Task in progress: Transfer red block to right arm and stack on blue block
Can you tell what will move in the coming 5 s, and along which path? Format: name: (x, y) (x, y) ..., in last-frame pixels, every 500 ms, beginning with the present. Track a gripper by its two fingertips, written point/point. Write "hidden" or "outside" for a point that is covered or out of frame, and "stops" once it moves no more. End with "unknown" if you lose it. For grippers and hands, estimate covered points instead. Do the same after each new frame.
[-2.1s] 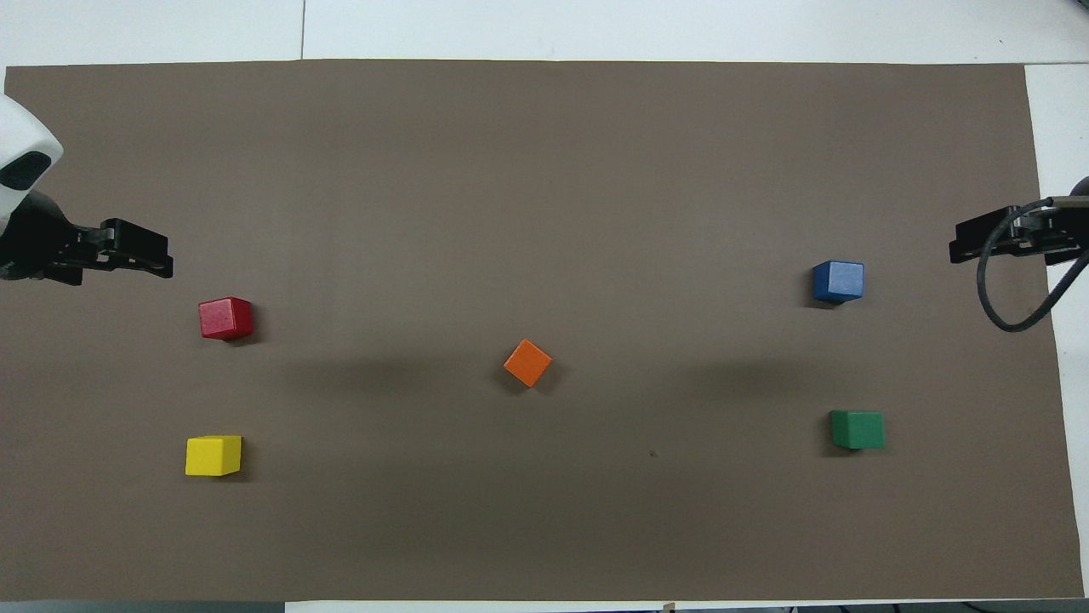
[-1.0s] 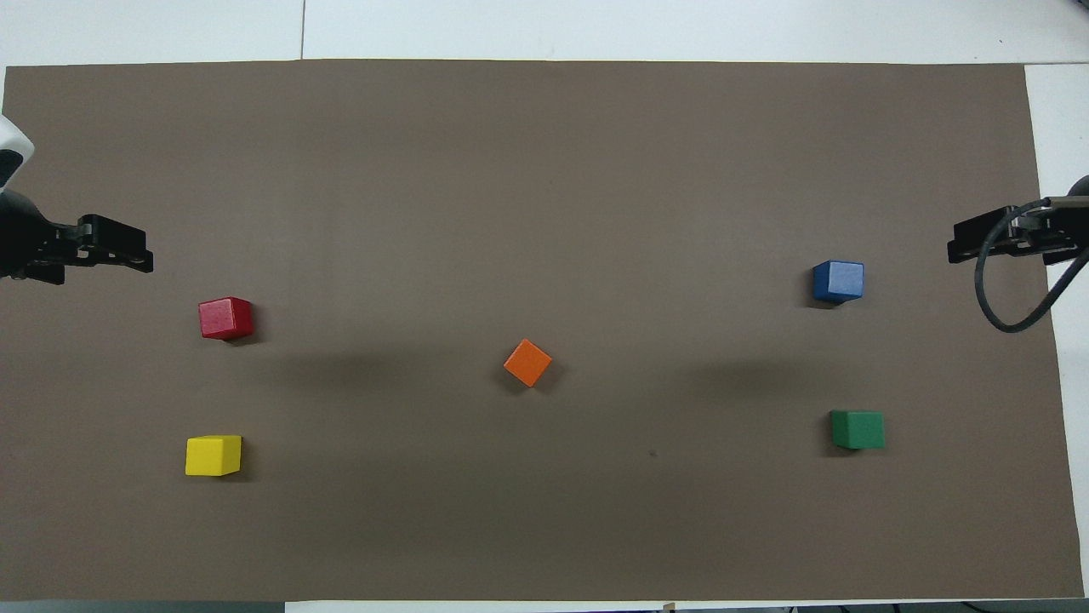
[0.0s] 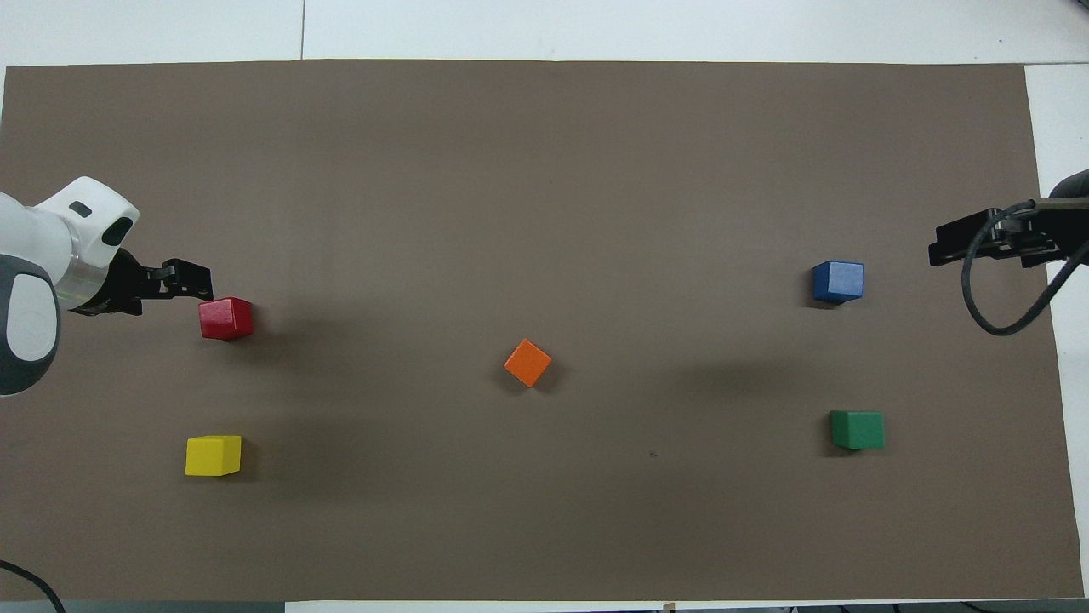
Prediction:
red block: (226, 318) (226, 318) (226, 318) (229, 318) (227, 304) (278, 294) (356, 295) (422, 299) (471, 305) (514, 311) (529, 308)
robot's left gripper: (200, 288)/(132, 301) (224, 293)/(161, 311) (250, 304)/(190, 320) (255, 314)/(209, 323) (242, 284)/(210, 306) (304, 266)/(289, 309) (355, 263)/(350, 313) (466, 274)/(470, 324) (478, 278)/(484, 326) (520, 284)/(528, 333) (540, 281)/(551, 329)
robot's right gripper: (1029, 256)/(941, 255) (944, 263)/(877, 263) (864, 268)/(823, 257) (805, 269)/(803, 248) (757, 282)/(788, 266) (679, 256)/(729, 238) (637, 276)/(689, 255) (565, 298)/(612, 277) (549, 294)/(591, 274) (538, 291)/(576, 279) (531, 278)/(566, 273)

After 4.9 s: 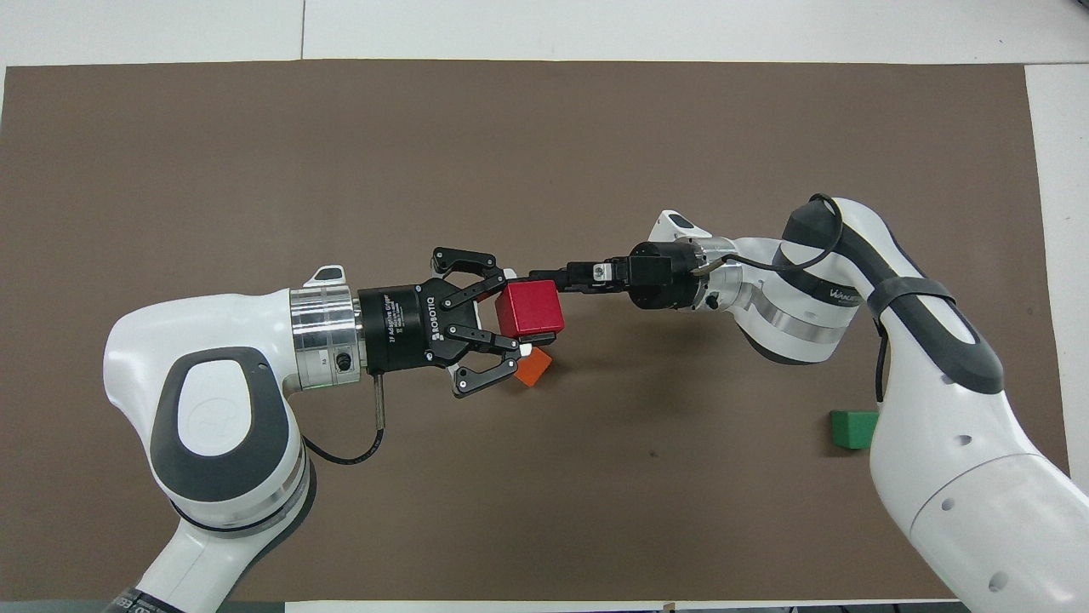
robot's left gripper: (537, 280)/(548, 329) (540, 280)/(550, 329) (539, 283)/(548, 333) (539, 284)/(548, 333) (537, 283)/(546, 332) (529, 271)/(540, 318) (526, 265)/(539, 311) (535, 268)/(548, 314) (535, 268)/(548, 314) (536, 268)/(549, 315) (524, 256)/(544, 331)
robot's right gripper: (533, 279)/(568, 272) (527, 274)/(560, 273) (519, 282)/(550, 281) (518, 297)/(551, 284) (513, 308)/(546, 293) (514, 310)/(546, 294) (514, 310)/(546, 295) (514, 310)/(546, 295) (512, 308)/(531, 299) stops

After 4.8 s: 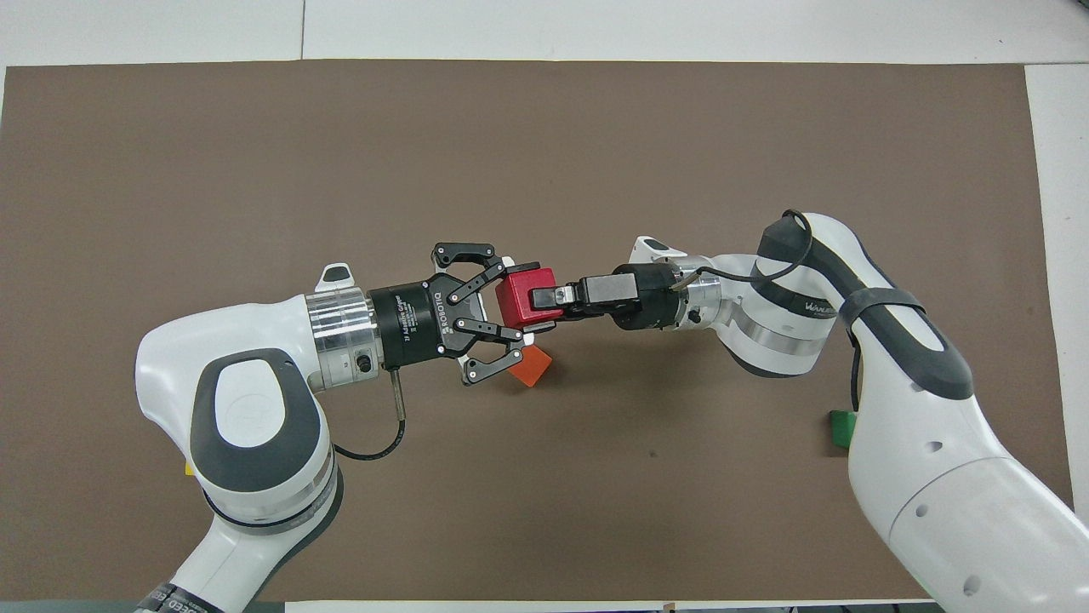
red block: (528, 298) (526, 291) (524, 285) (574, 250) (673, 216) (806, 209) (880, 248) (870, 266) (873, 262) (865, 258) (857, 269)
robot's left gripper: (534, 266)/(549, 316) (501, 253)/(522, 333) (412, 277)/(421, 359) (310, 305)/(299, 385) (256, 309)/(217, 374) (219, 337)/(151, 358) (202, 329)/(127, 327) (159, 298)/(73, 293) (185, 300)/(101, 294) (171, 300)/(86, 299) (174, 299)/(88, 296)
robot's right gripper: (512, 308)/(531, 298) (511, 301)/(528, 292) (510, 293)/(523, 283) (559, 260)/(558, 246) (680, 229)/(665, 215) (837, 208)/(800, 202) (896, 255)/(850, 253) (886, 269)/(844, 266) (887, 264)/(847, 260) (878, 259)/(839, 256) (871, 274)/(833, 270)

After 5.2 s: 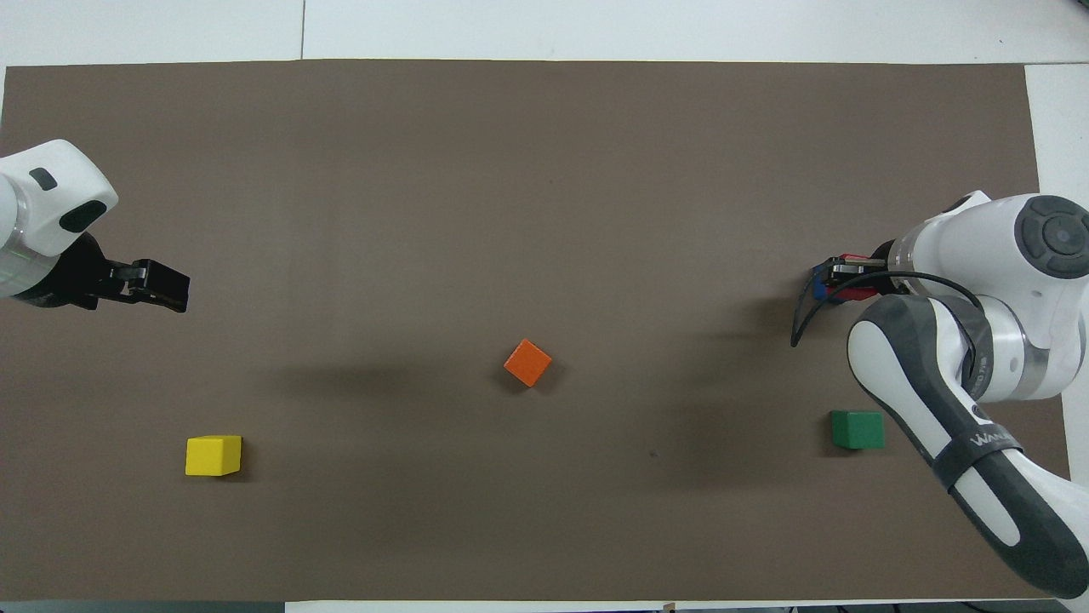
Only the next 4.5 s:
robot's right gripper: (868, 282)/(831, 278) (878, 279)/(840, 276) (876, 279)/(839, 276) (875, 279)/(837, 276) (874, 279)/(837, 276) (876, 278)/(836, 275) (892, 278)/(829, 273) (926, 261)/(854, 256) (1011, 294)/(920, 290) (1029, 295)/(935, 294)

